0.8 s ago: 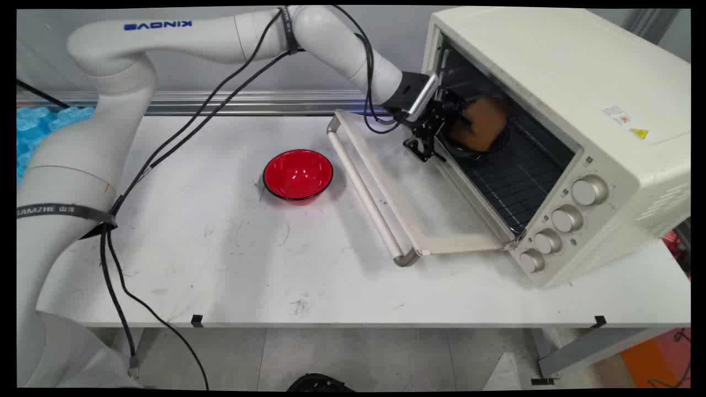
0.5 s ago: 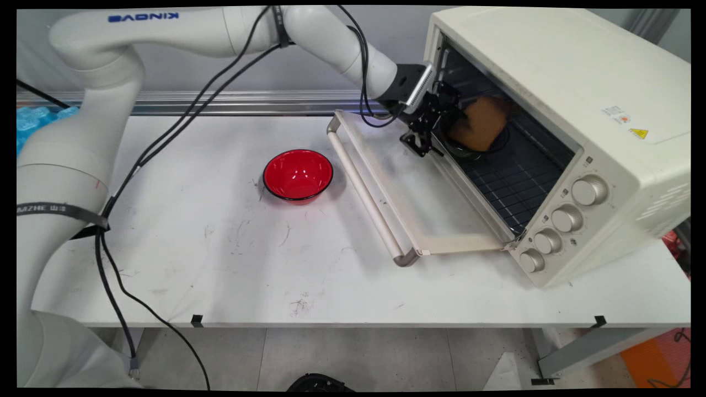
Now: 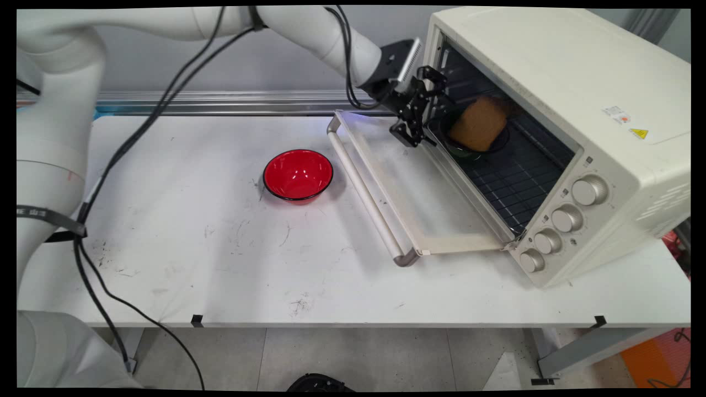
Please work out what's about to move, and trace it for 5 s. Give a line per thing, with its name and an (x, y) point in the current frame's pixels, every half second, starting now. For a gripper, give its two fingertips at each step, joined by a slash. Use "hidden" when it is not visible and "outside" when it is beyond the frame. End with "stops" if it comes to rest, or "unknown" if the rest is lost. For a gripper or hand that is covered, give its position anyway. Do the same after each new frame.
black robot gripper: (434, 144)/(448, 98) (414, 134)/(423, 93) (383, 130)/(386, 91) (355, 134)/(355, 97) (331, 146)/(330, 116) (319, 152)/(320, 138) (317, 163)/(321, 158) (324, 177)/(327, 172) (335, 175)/(339, 171) (342, 172)/(345, 167) (348, 162)/(351, 157)

